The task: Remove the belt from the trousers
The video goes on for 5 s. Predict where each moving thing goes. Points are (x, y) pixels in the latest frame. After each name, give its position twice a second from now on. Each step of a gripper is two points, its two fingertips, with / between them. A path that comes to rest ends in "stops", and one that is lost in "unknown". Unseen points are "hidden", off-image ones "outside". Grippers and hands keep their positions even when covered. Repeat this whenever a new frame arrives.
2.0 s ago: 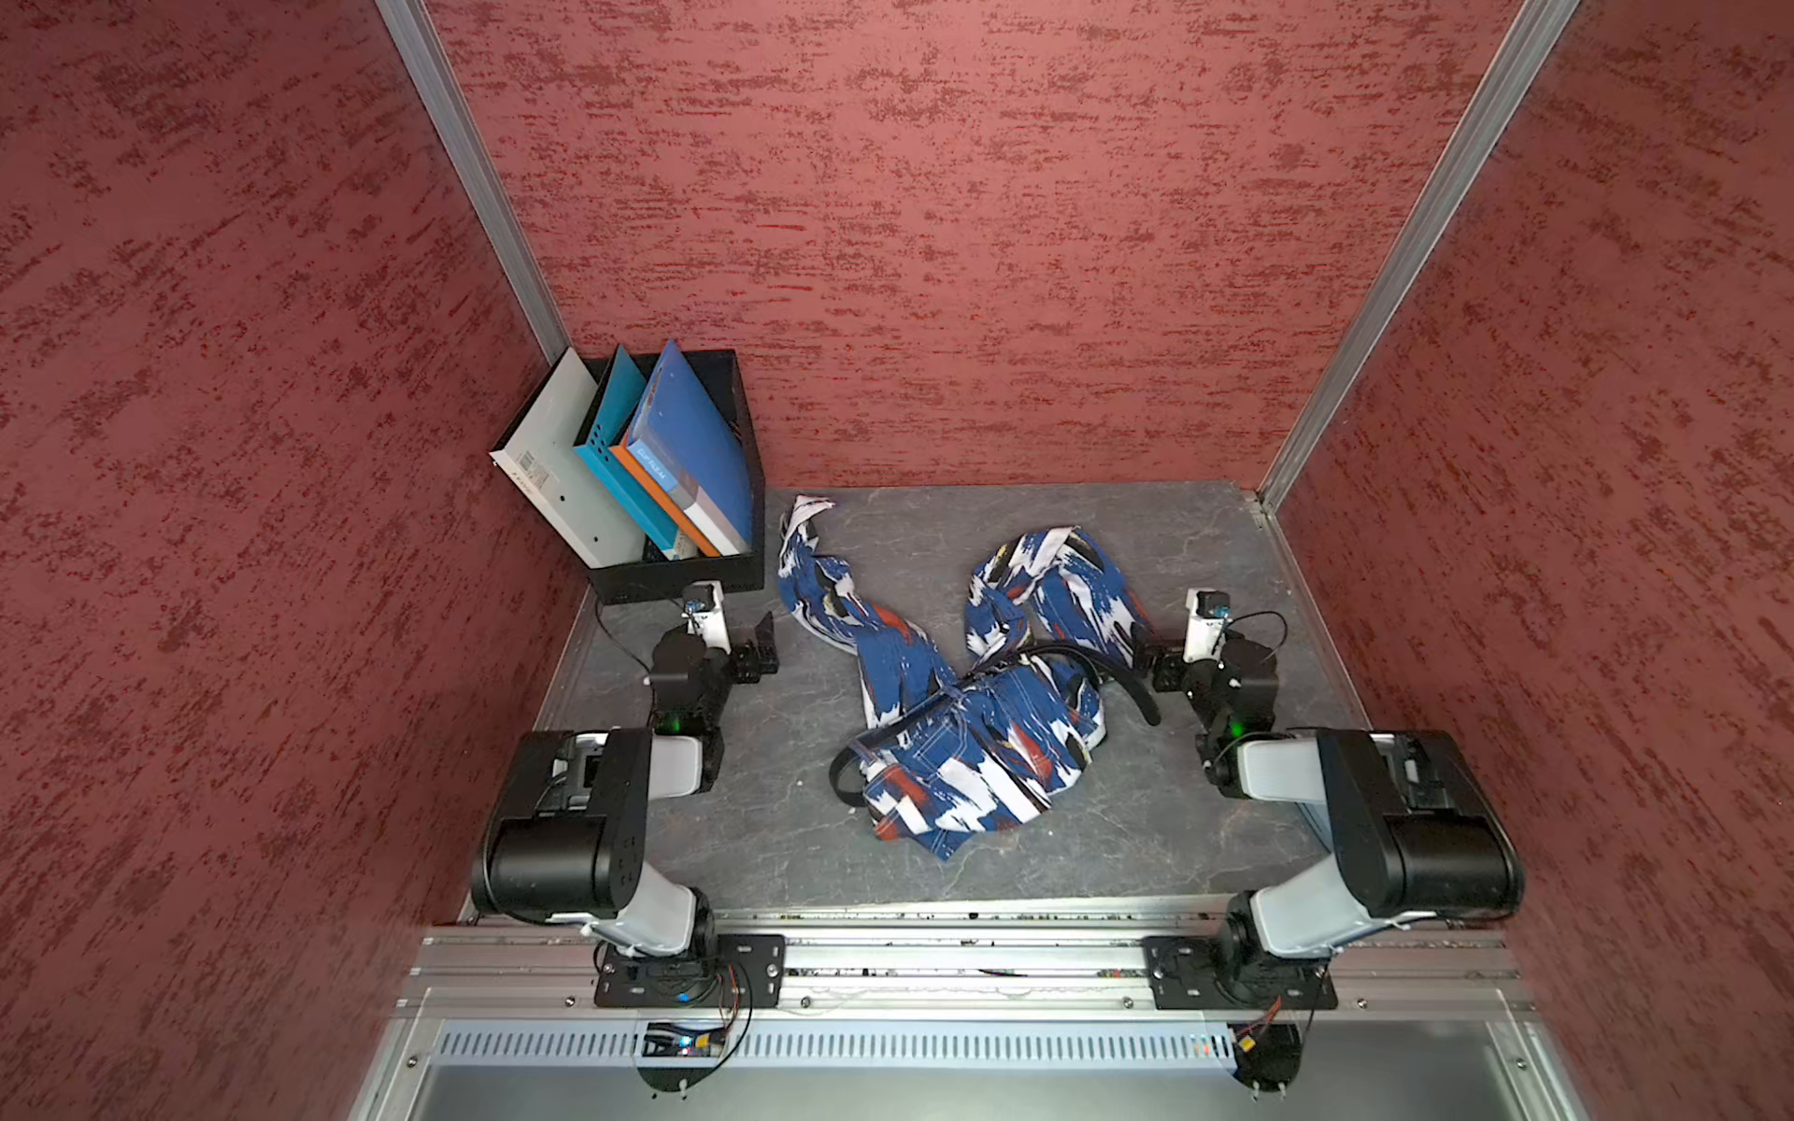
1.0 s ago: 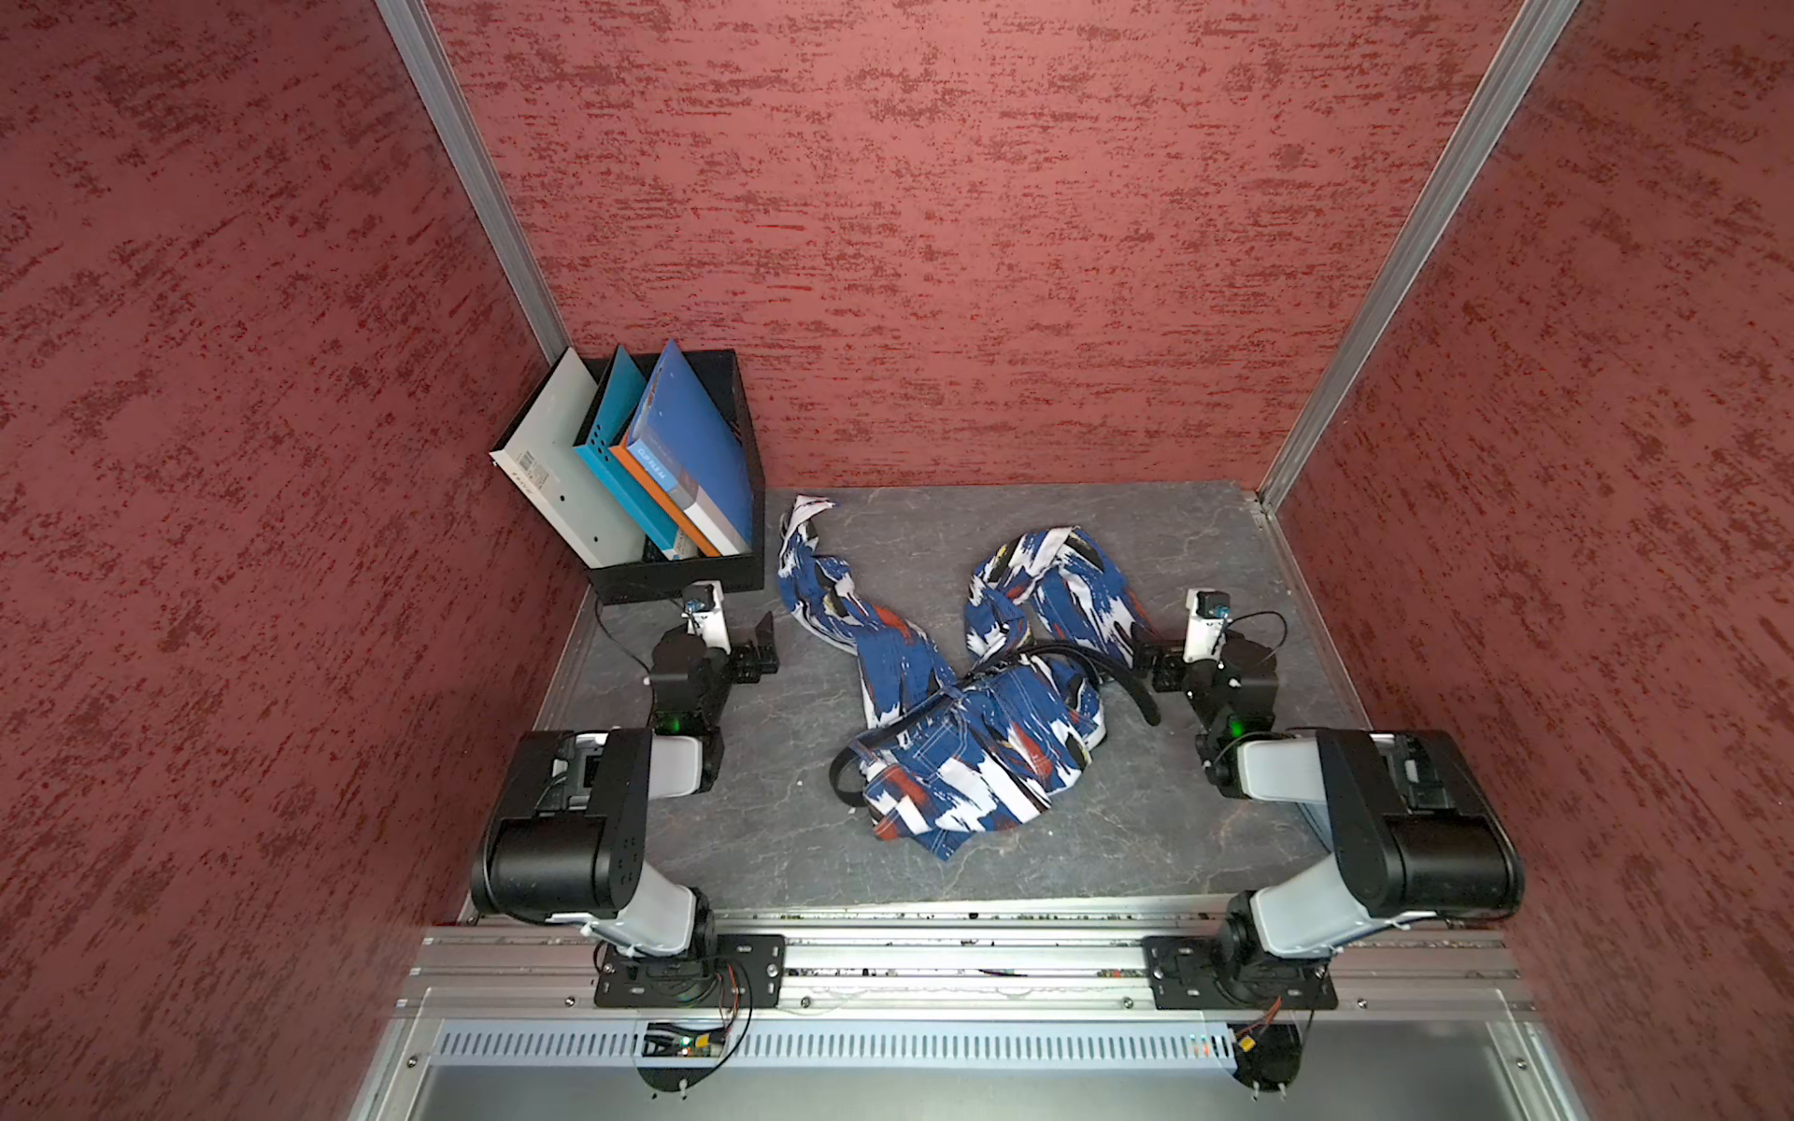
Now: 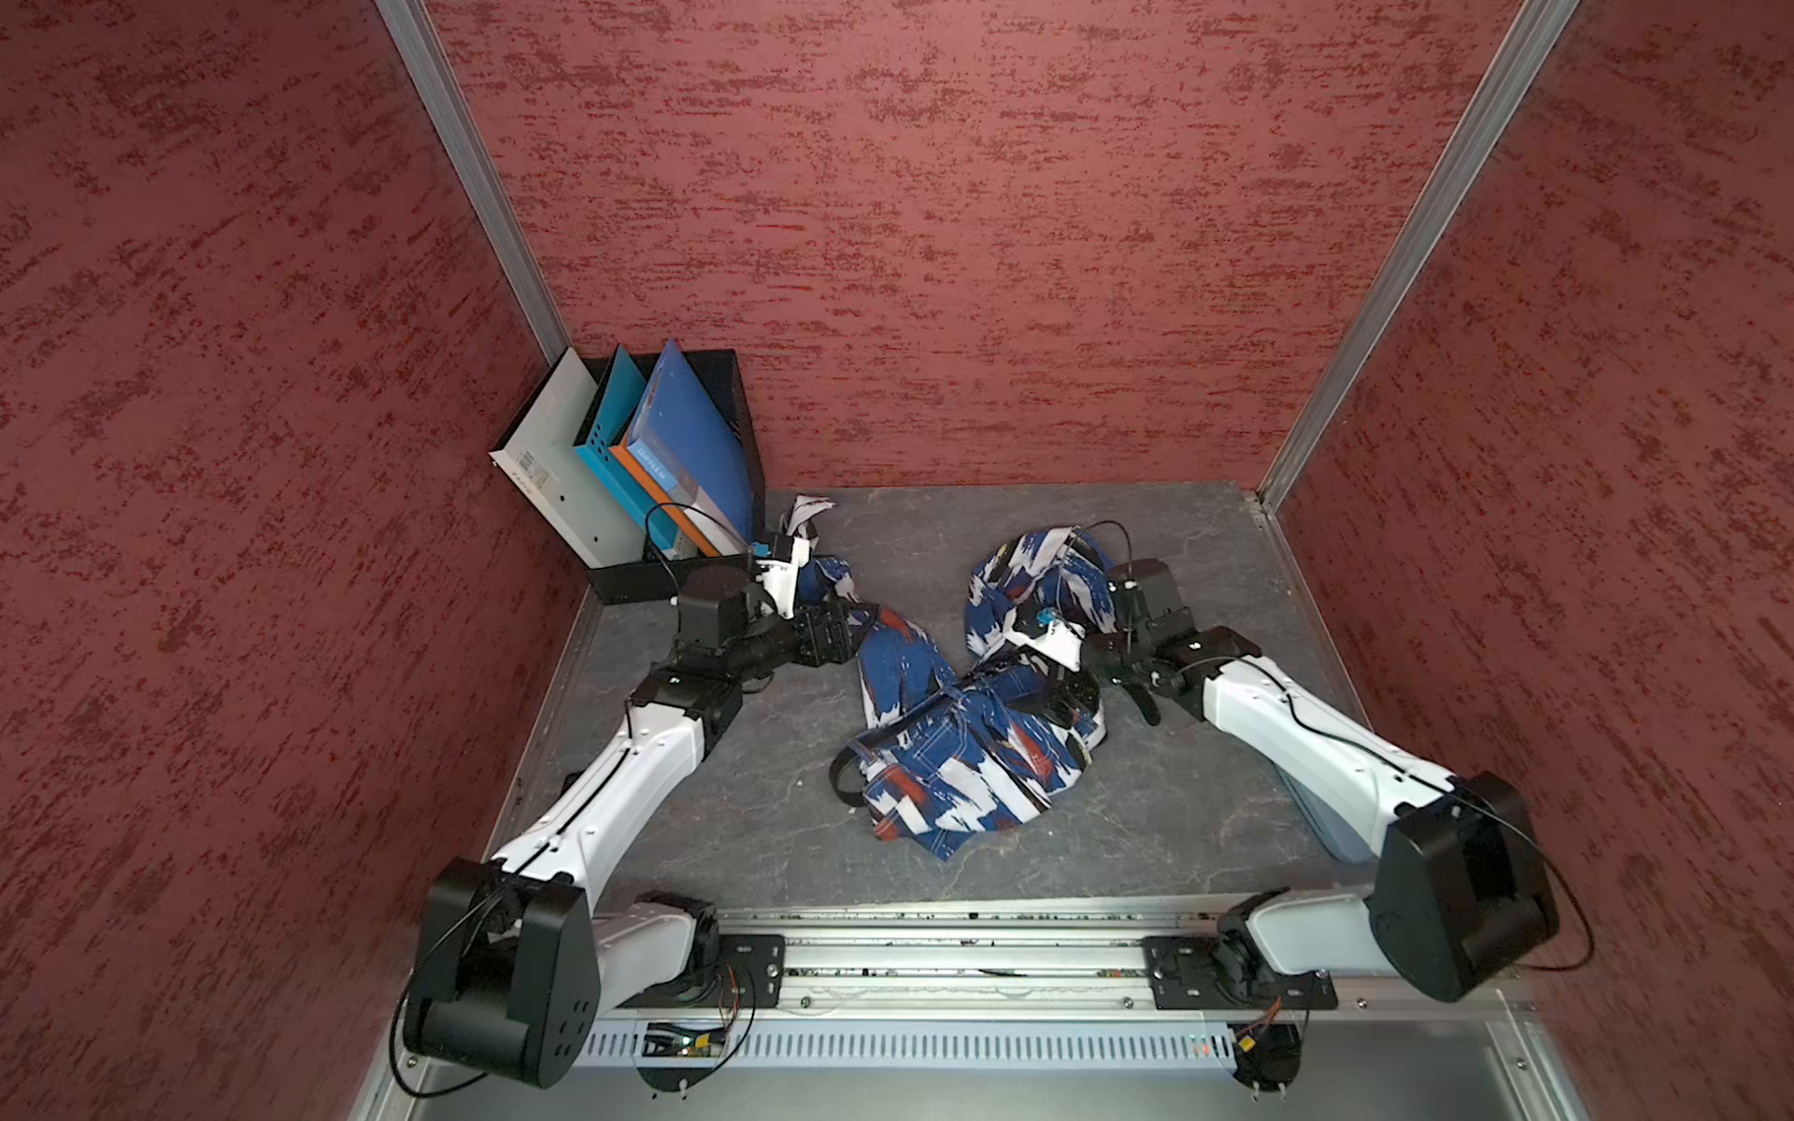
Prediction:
robot's left gripper: (829, 605)/(877, 610) (839, 634)/(885, 635) (811, 639)/(858, 636) (808, 647)/(854, 642) (817, 640)/(860, 636) (847, 618)/(879, 619) (967, 656)/(983, 653) (892, 621)/(934, 638) (931, 639)/(956, 685) (942, 652)/(950, 674) (951, 658)/(953, 661)
robot's right gripper: (1008, 701)/(1023, 633) (1002, 703)/(1008, 637) (997, 686)/(997, 638) (985, 686)/(984, 659) (976, 659)/(977, 643) (1002, 620)/(1005, 606) (1024, 654)/(1025, 640) (1019, 648)/(1020, 634) (1008, 670)/(1010, 658) stops

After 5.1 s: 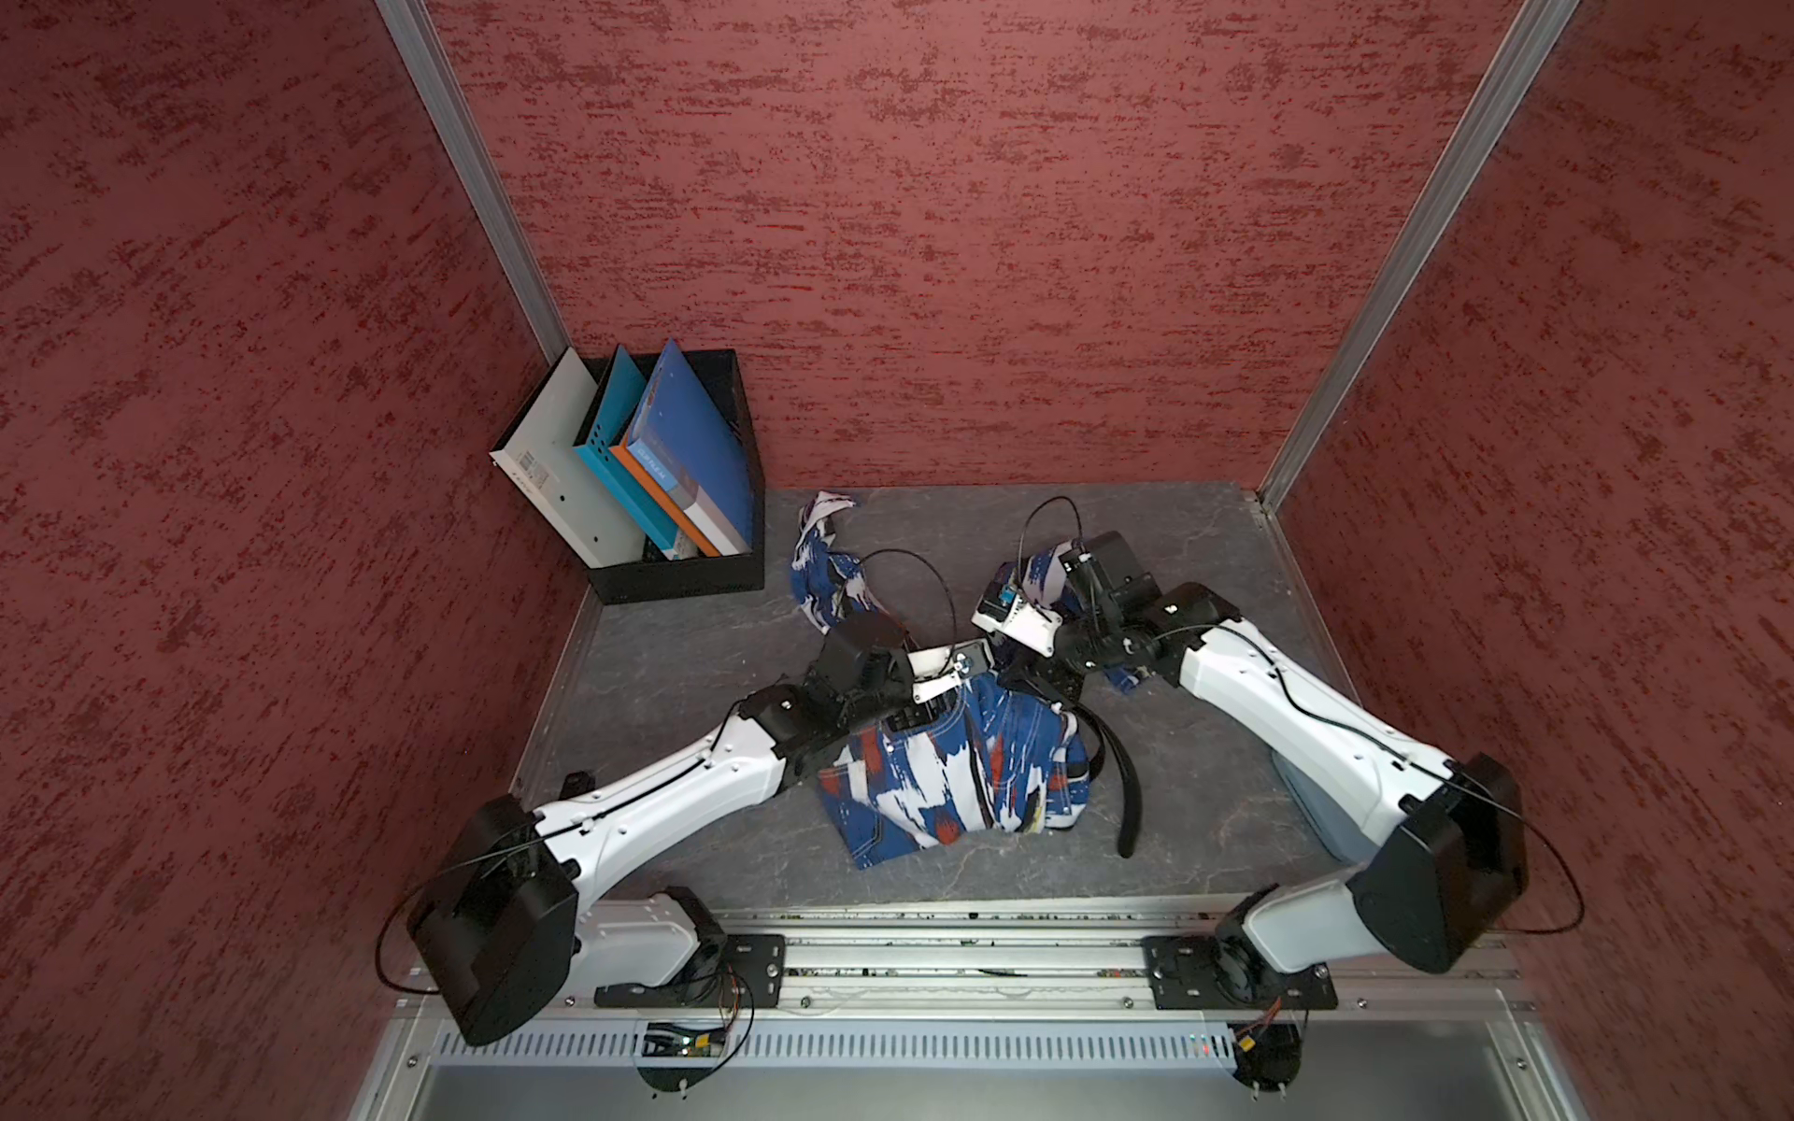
blue, white and red patterned trousers: (959, 706) (919, 689) (922, 703) (925, 701) (925, 701) (920, 706) stops
black belt: (995, 703) (922, 681) (928, 689) (928, 689) (928, 689) (922, 694) (908, 698) stops
robot's left gripper: (949, 657)/(950, 661) (894, 646)/(896, 649) (908, 655)/(910, 657) (908, 659)/(910, 661) (907, 661)/(909, 663) (901, 666)/(903, 668) (876, 665)/(878, 667) (872, 669)/(874, 671) (886, 669)/(888, 671) stops
robot's right gripper: (1000, 684)/(1009, 659) (1026, 646)/(1050, 597) (967, 657)/(985, 614) (946, 654)/(962, 624) (947, 648)/(958, 629) (946, 642)/(951, 632) (938, 654)/(944, 644) (937, 664)/(943, 654) stops

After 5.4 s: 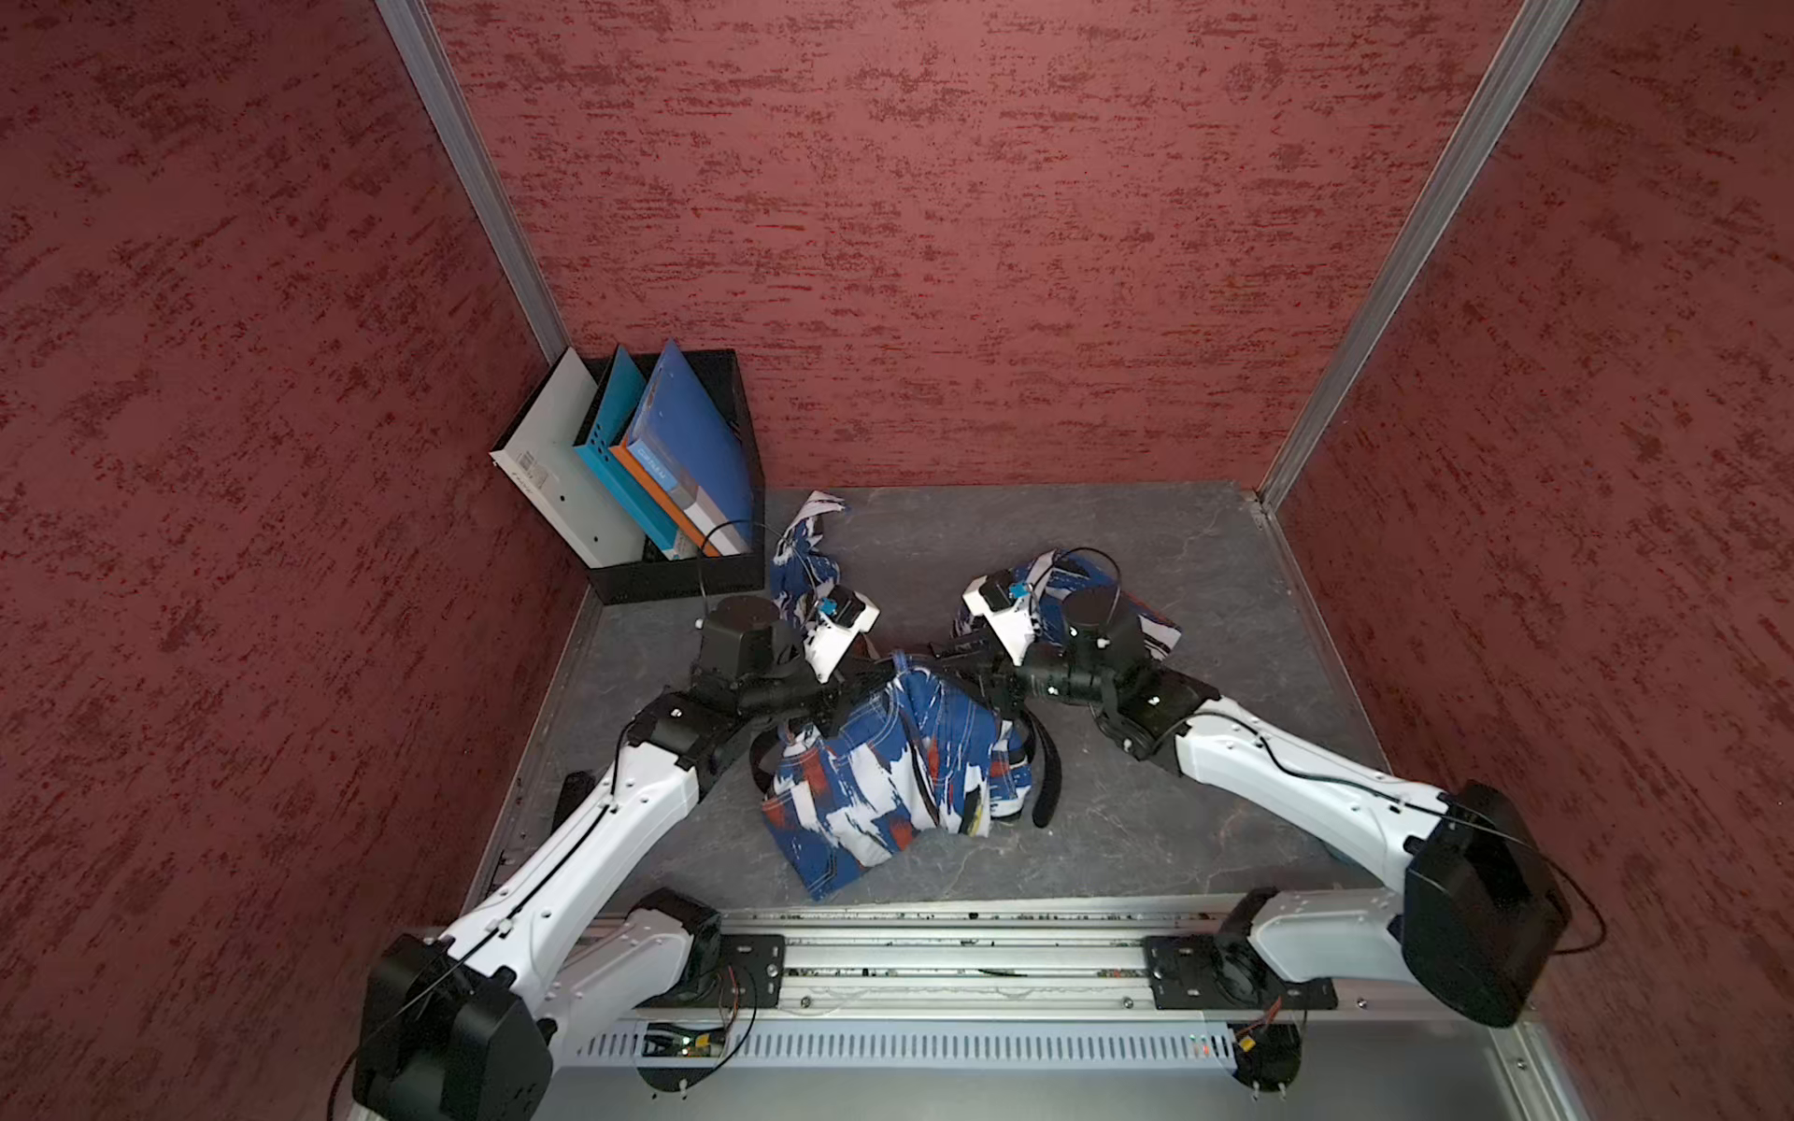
blue, white and red patterned trousers: (914, 715) (914, 715) (905, 712) (897, 673) (890, 701) (896, 703) (905, 715) stops
black belt: (911, 703) (908, 703) (889, 681) (852, 625) (866, 655) (871, 654) (897, 673) (914, 667) (908, 675) stops
robot's left gripper: (888, 670)/(890, 672) (884, 668)/(885, 670) (853, 651)/(855, 652) (808, 607)/(810, 607) (845, 647)/(847, 648) (850, 642)/(852, 643) (807, 581)/(856, 625) (925, 608)/(945, 640) (932, 621)/(934, 623) (921, 649)/(923, 651) (921, 651)/(923, 653)
robot's right gripper: (933, 667)/(946, 648) (939, 657)/(943, 650) (958, 650)/(964, 644) (1000, 719)/(1029, 703) (929, 630)/(962, 584) (926, 612)/(932, 604) (973, 619)/(978, 611) (980, 634)/(985, 626) (969, 657)/(998, 617) (955, 626)/(977, 598) (946, 635)/(962, 617)

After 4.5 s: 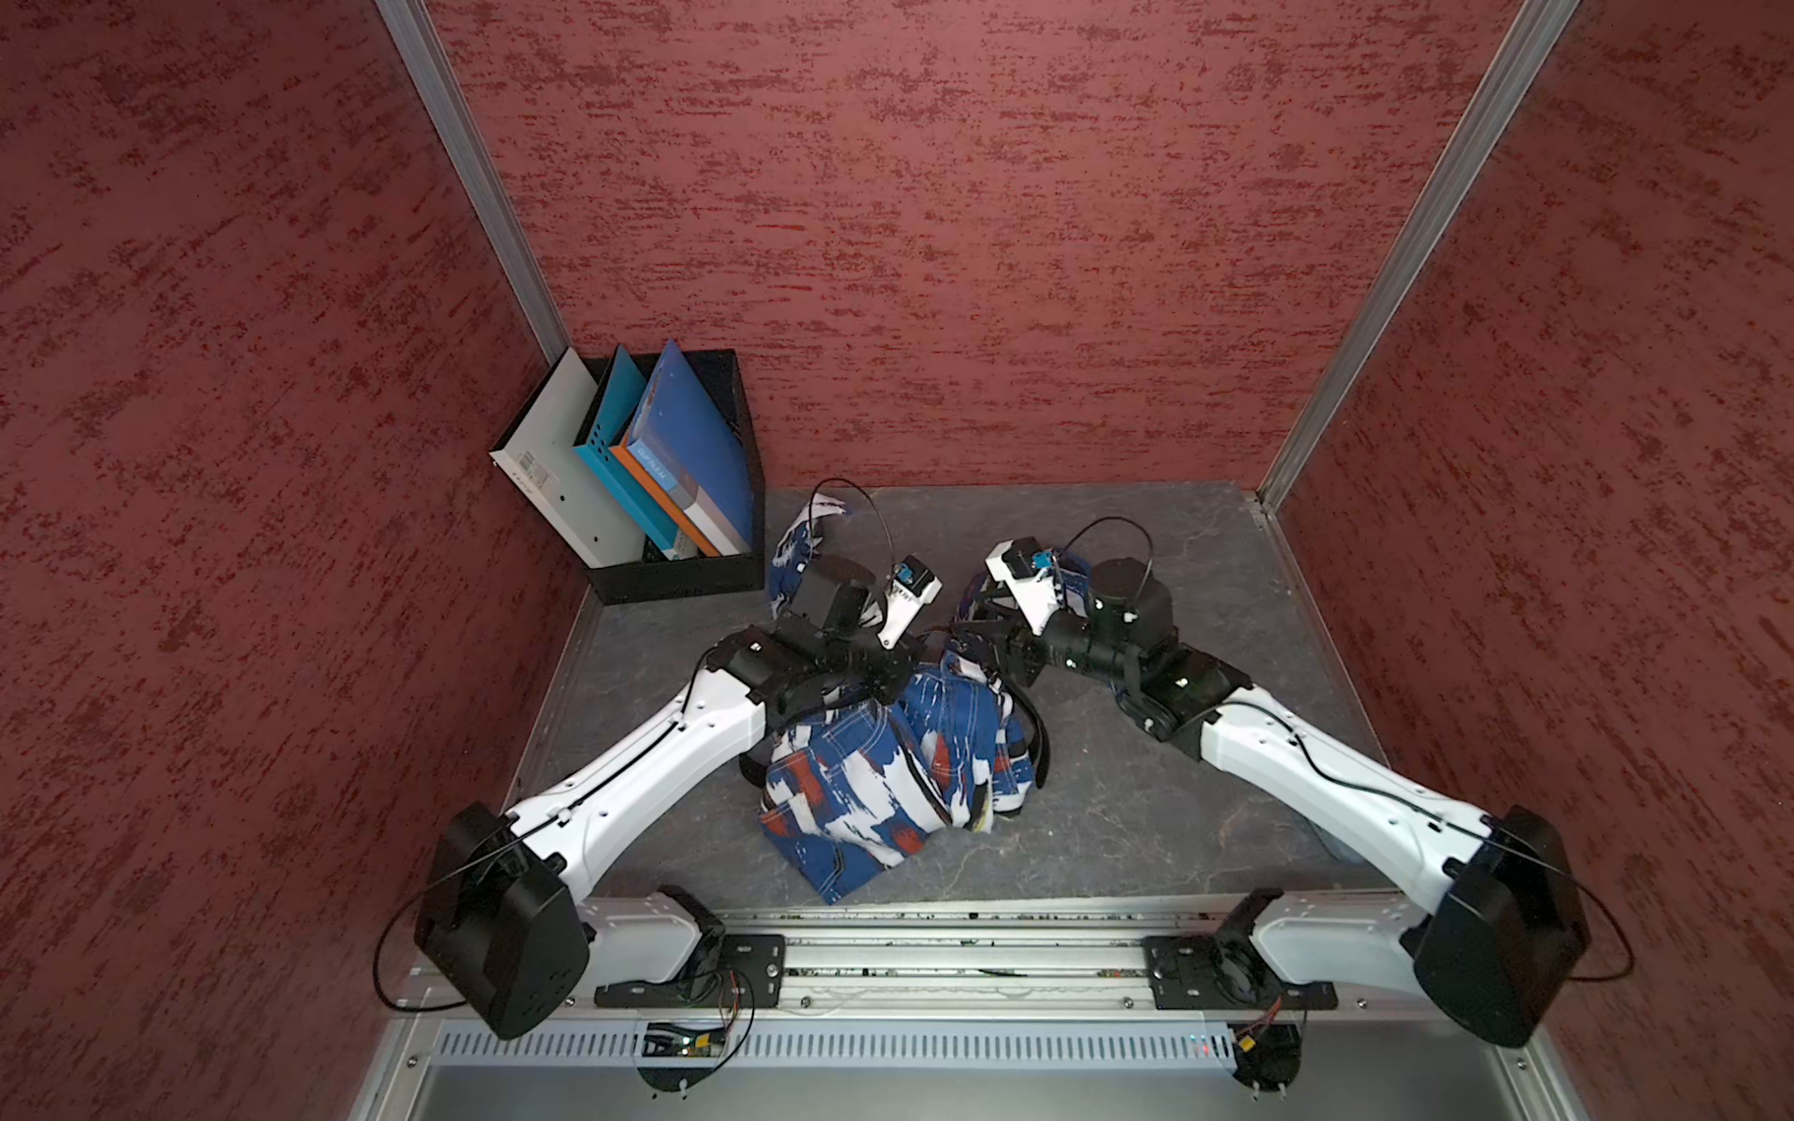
black belt: (900, 687) (900, 687) (899, 686) (893, 682) (873, 672) (850, 642) (847, 634) (857, 643) (865, 647) (902, 647) (910, 648)
robot's left gripper: (921, 649)/(923, 651) (921, 651)/(923, 653) (922, 652)/(924, 654) (909, 648)/(911, 650) (881, 636)/(883, 636) (816, 589)/(817, 588) (847, 592)/(849, 591) (854, 603)/(856, 603) (818, 618)/(854, 620) (911, 562)/(942, 627) (943, 563)/(961, 605)
robot's right gripper: (955, 626)/(977, 598) (946, 635)/(962, 617) (946, 640)/(958, 625) (952, 633)/(956, 627) (953, 642)/(957, 637) (969, 680)/(974, 675) (957, 648)/(993, 611) (922, 647)/(948, 622) (950, 616)/(954, 612) (996, 609)/(1000, 603) (999, 613)/(1002, 608)

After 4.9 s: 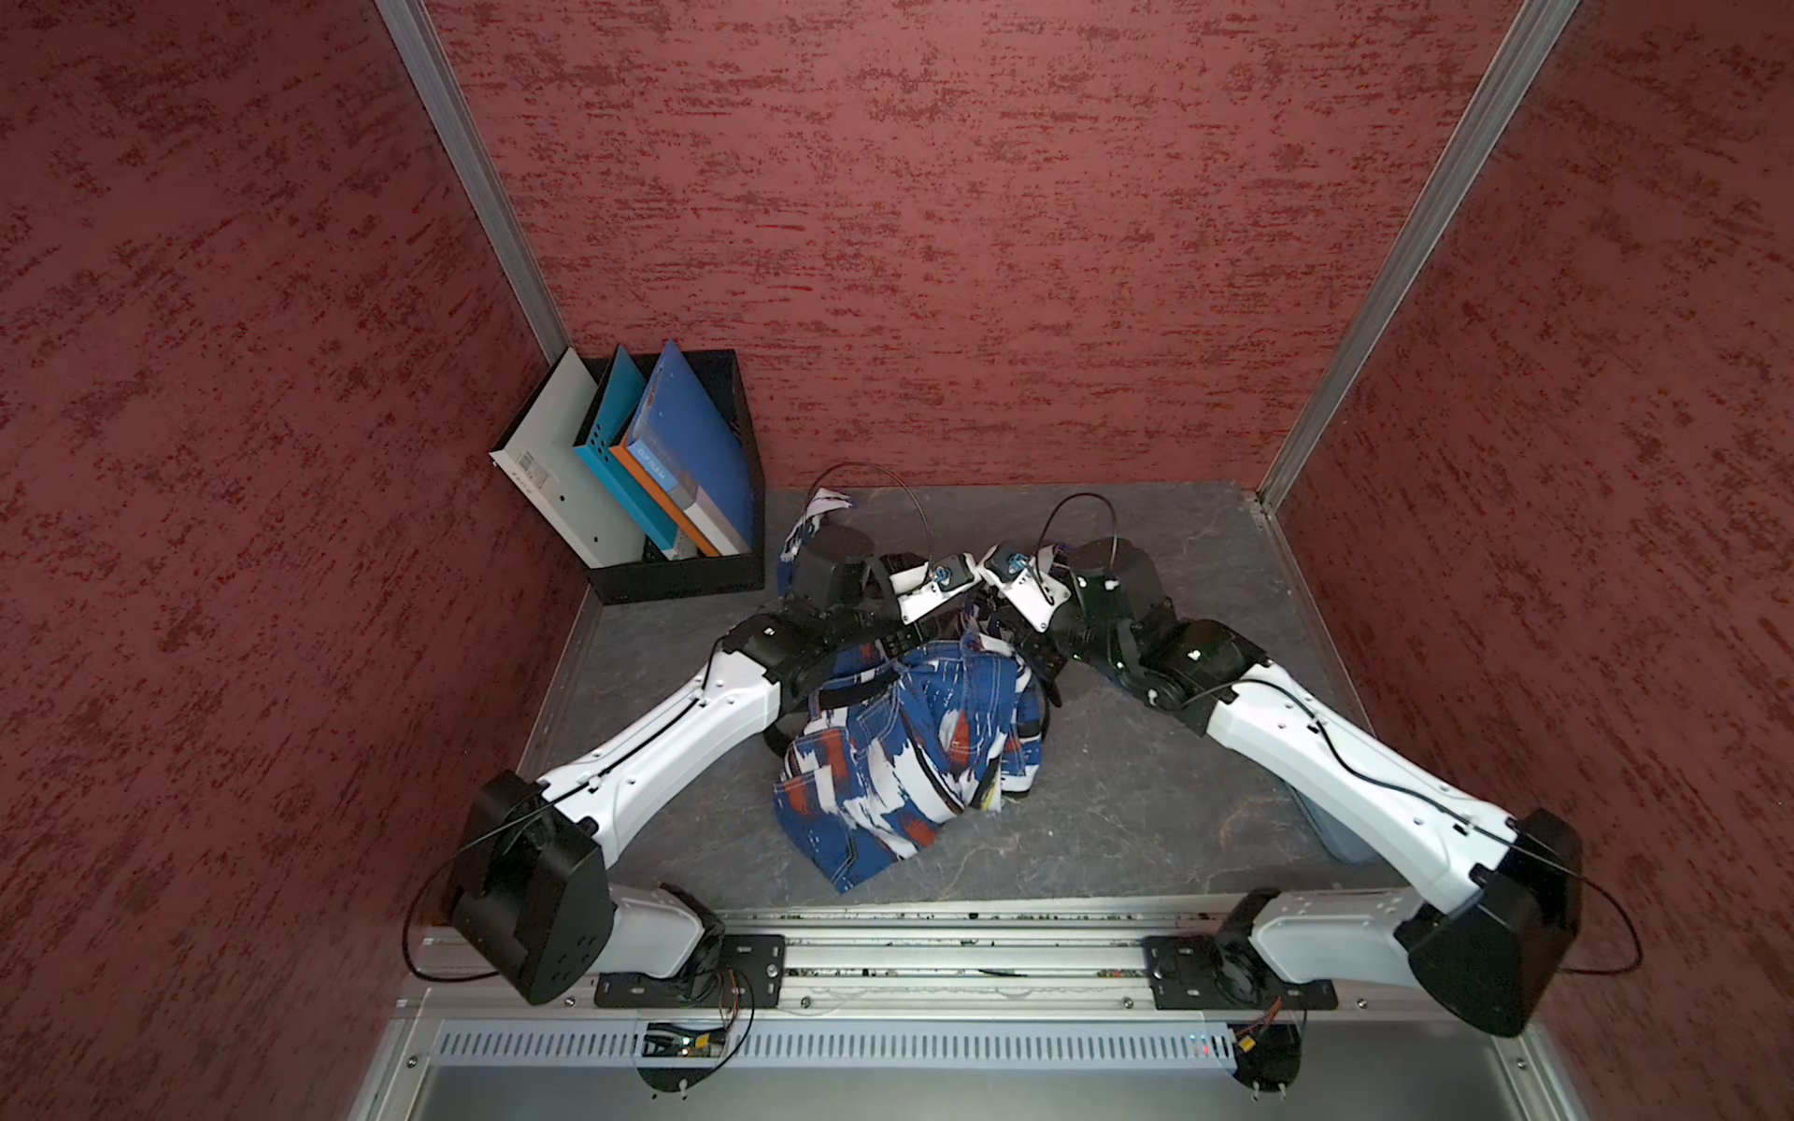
blue, white and red patterned trousers: (922, 712) (922, 714) (926, 716) (925, 722) (922, 726) (920, 726) (917, 728) (922, 732) (927, 743) (961, 725) (1016, 686)
black belt: (911, 647) (907, 652) (893, 660) (881, 669) (877, 673) (875, 673) (861, 661) (845, 644) (835, 653) (852, 671) (884, 681)
robot's left gripper: (944, 569)/(960, 608) (947, 566)/(963, 603) (948, 597)/(949, 600) (936, 609)/(938, 611) (934, 613)/(936, 615) (930, 613)/(931, 614) (915, 597)/(916, 598) (820, 536)/(821, 536) (838, 548)/(840, 548) (815, 577)/(816, 578) (779, 515)/(796, 512)
robot's right gripper: (998, 612)/(1002, 607) (995, 619)/(999, 614) (991, 634)/(1017, 603) (972, 612)/(1000, 587) (954, 615)/(974, 598) (959, 611)/(966, 605) (958, 604)/(963, 600) (977, 670)/(983, 666) (994, 670)/(1035, 636) (934, 734)/(954, 713) (1057, 523)/(1061, 520)

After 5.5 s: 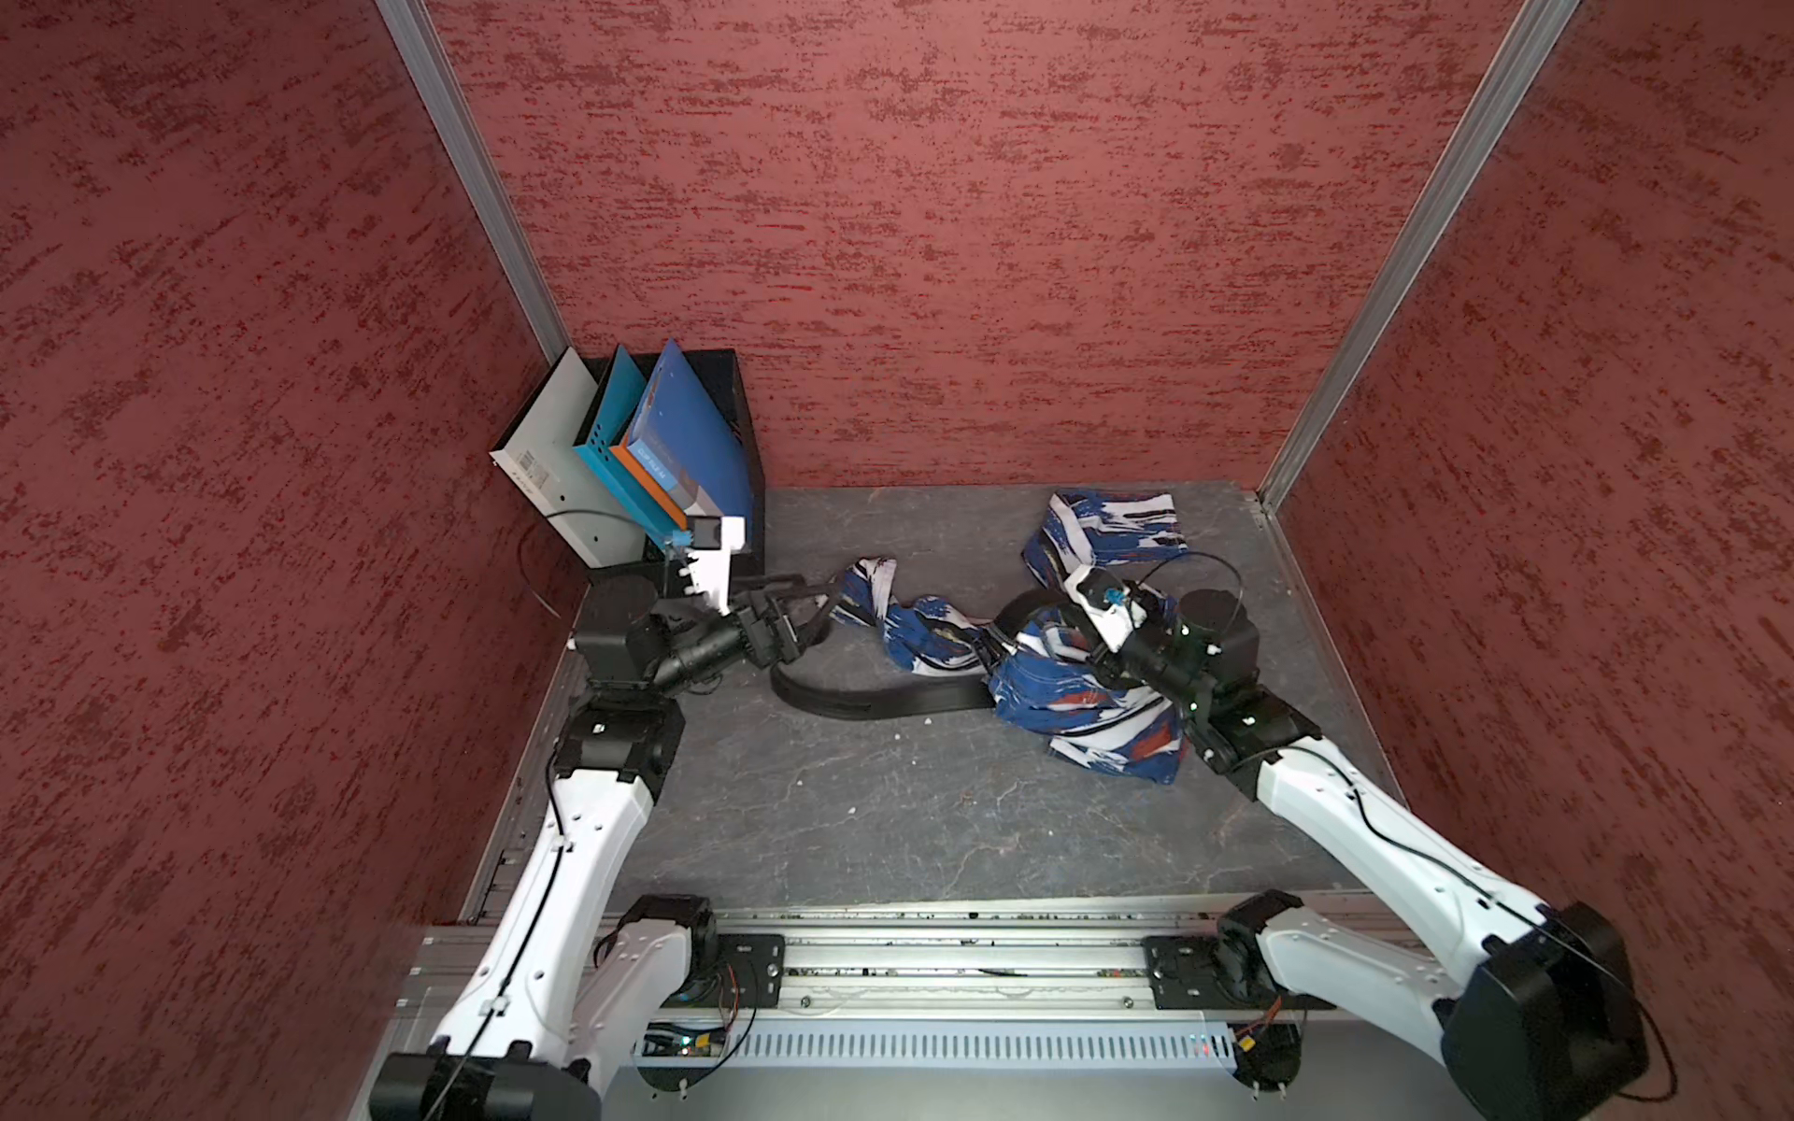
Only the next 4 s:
blue, white and red patterned trousers: (1071, 647) (1088, 655) (1095, 667) (1088, 667) (1088, 670) (1102, 645) (1146, 595) (1167, 575) (1166, 580)
black belt: (917, 692) (908, 710) (901, 740) (891, 720) (894, 712) (1026, 611) (1034, 579) (1032, 583) (1109, 550)
robot's left gripper: (806, 581)/(841, 592) (971, 630)/(983, 677) (1012, 693)/(1012, 700) (986, 675)/(986, 679) (980, 697)/(980, 701) (901, 695)/(903, 700) (770, 636)/(777, 640) (734, 683)/(741, 684) (673, 679)/(733, 687)
robot's right gripper: (1060, 601)/(1063, 598) (1078, 592)/(1080, 589) (1080, 596)/(1082, 592) (1079, 655)/(1110, 609) (1023, 649)/(1025, 647) (1146, 583)/(1149, 584) (1228, 484)/(1231, 486) (1240, 518)/(1243, 519) (1307, 461)/(1310, 463)

